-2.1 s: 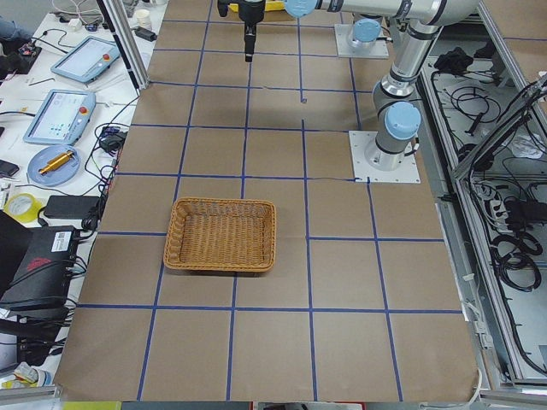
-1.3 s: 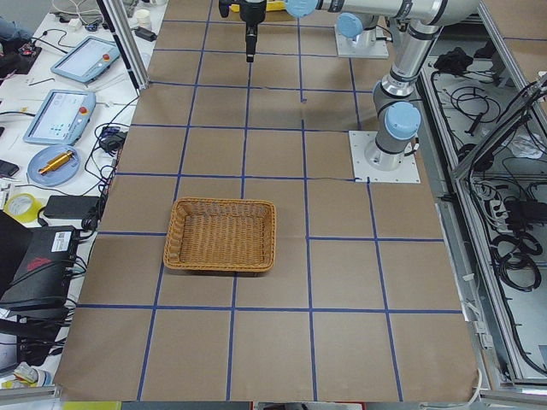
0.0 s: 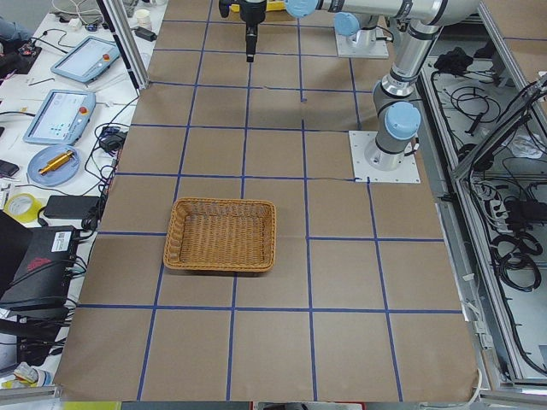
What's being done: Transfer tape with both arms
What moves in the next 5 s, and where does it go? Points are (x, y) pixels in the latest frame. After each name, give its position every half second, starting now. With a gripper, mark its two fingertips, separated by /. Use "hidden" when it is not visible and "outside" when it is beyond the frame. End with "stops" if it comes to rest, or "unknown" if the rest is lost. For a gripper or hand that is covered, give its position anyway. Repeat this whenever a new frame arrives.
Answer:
yellow tape roll: hidden hidden hidden hidden (225, 45) (217, 72) (217, 77) (218, 81) stops
robot's left gripper: (250, 63)/(251, 46) (250, 63)/(251, 46) (250, 63)/(251, 46) (250, 63)/(251, 46) (250, 63)/(251, 46) (251, 63)/(251, 45) (251, 63)/(251, 46) (251, 63)/(251, 46) (234, 74)/(234, 57) (218, 80)/(218, 64) (215, 85)/(217, 69)
robot's right gripper: outside outside outside (230, 26)/(231, 24) (220, 57)/(223, 54) (212, 78)/(214, 76) (212, 87)/(214, 85) (210, 81)/(217, 74) (213, 40)/(220, 29) (235, 7)/outside (246, 1)/outside

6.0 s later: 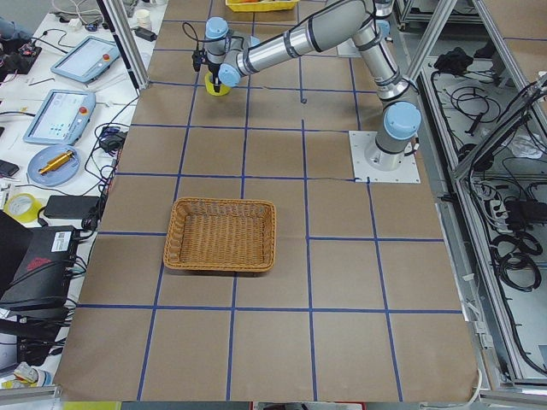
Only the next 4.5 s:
yellow tape roll: (218, 83) (216, 74) (216, 110) (217, 151) (219, 192) (213, 223) (213, 228) (213, 233) stops
robot's left gripper: (218, 94)/(218, 87) (216, 85)/(216, 81) (209, 100)/(209, 96) (211, 164)/(212, 159) (211, 224)/(213, 218) (208, 242)/(209, 236) (201, 232)/(206, 217) (197, 141)/(205, 120) (227, 70)/(231, 52) (254, 58)/(255, 41)

